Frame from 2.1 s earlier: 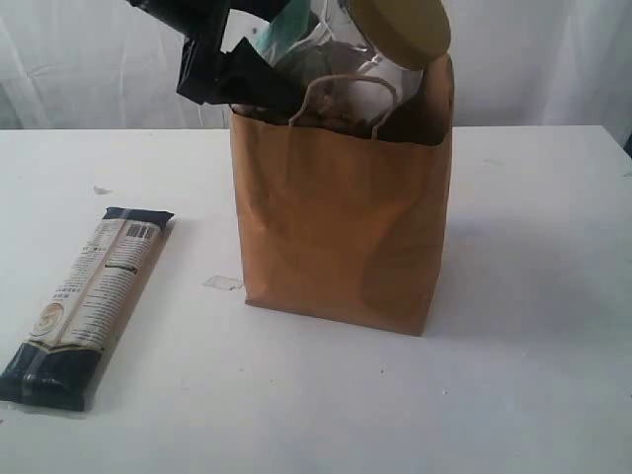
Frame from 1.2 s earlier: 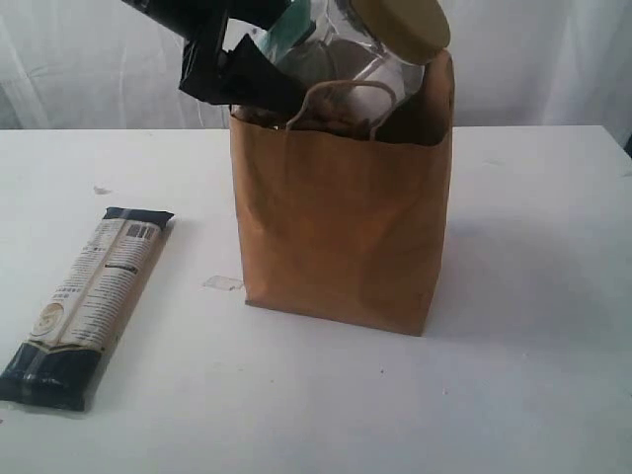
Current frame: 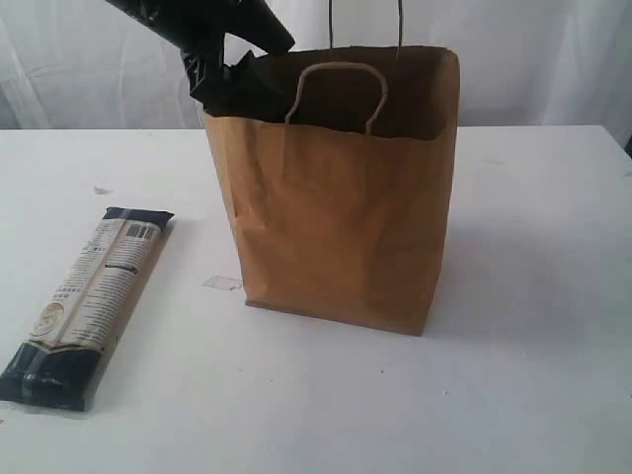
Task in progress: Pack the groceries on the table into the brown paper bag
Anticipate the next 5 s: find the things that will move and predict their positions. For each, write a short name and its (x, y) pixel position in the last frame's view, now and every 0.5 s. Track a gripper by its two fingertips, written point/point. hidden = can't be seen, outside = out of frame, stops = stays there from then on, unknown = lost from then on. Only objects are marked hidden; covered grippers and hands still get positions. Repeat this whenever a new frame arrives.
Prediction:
robot's left gripper: (282, 51)/(300, 112) (266, 1)/(287, 71) outside outside outside/(10, 148) outside/(66, 268) (16, 246)/(105, 254) (44, 206)/(126, 216) (45, 194)/(127, 204) (45, 193)/(127, 202) (83, 230)/(156, 234)

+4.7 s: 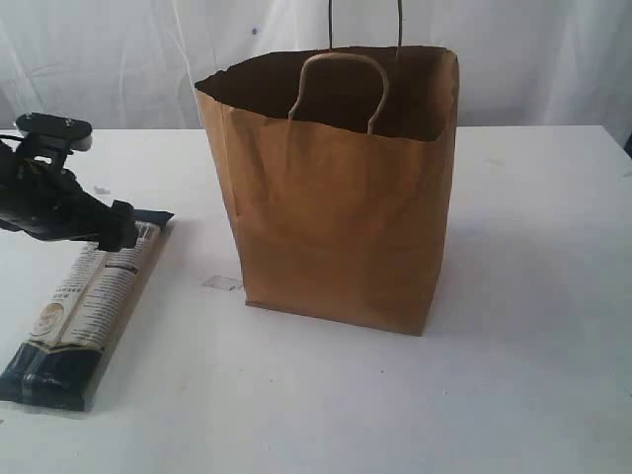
spaghetti packet with dark blue ends: (91, 304) (91, 304) (79, 287) (67, 270) (52, 251) (67, 180) (118, 89) hidden hidden hidden (376, 35)
robot's left gripper: (57, 224)/(136, 230) (88, 248)/(159, 252) (108, 252)/(144, 255) (100, 237)/(133, 239) (60, 180)/(99, 184) outside/(31, 136) outside outside outside outside outside

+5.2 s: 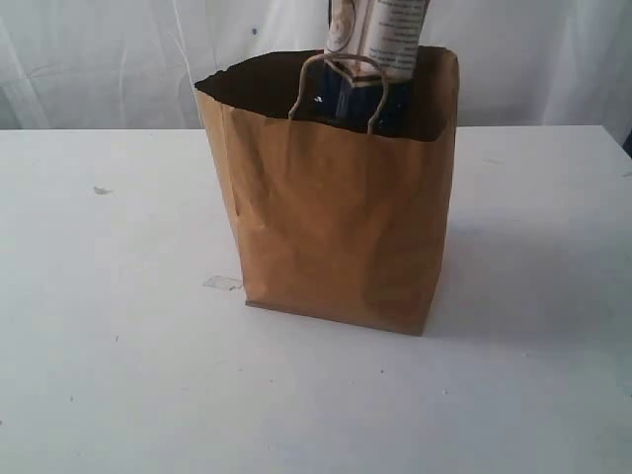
spaghetti packet with dark blue ends: (376, 35) (380, 54) (382, 71) (363, 67) (313, 30) (294, 43) (270, 51) (276, 81) (289, 89) (299, 92) (317, 91)
brown paper bag: (334, 188) (327, 188) (320, 189) (317, 189) stops
robot's left gripper: outside outside outside outside outside outside outside outside (339, 4)/(372, 31) (339, 12)/(377, 43) (337, 27)/(386, 62)

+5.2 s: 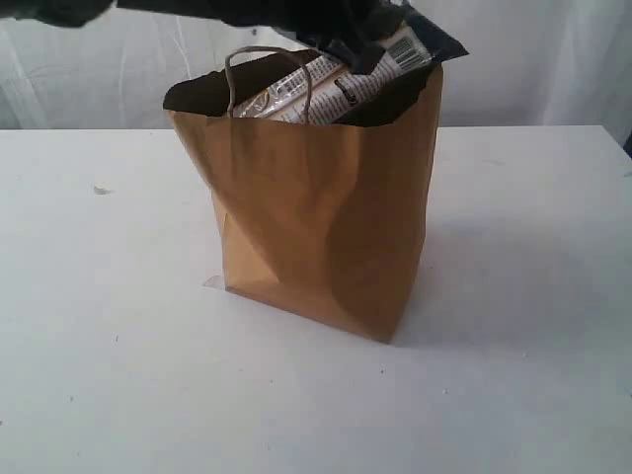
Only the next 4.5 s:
robot's left gripper: outside/(404, 14) outside outside outside outside outside outside outside stops

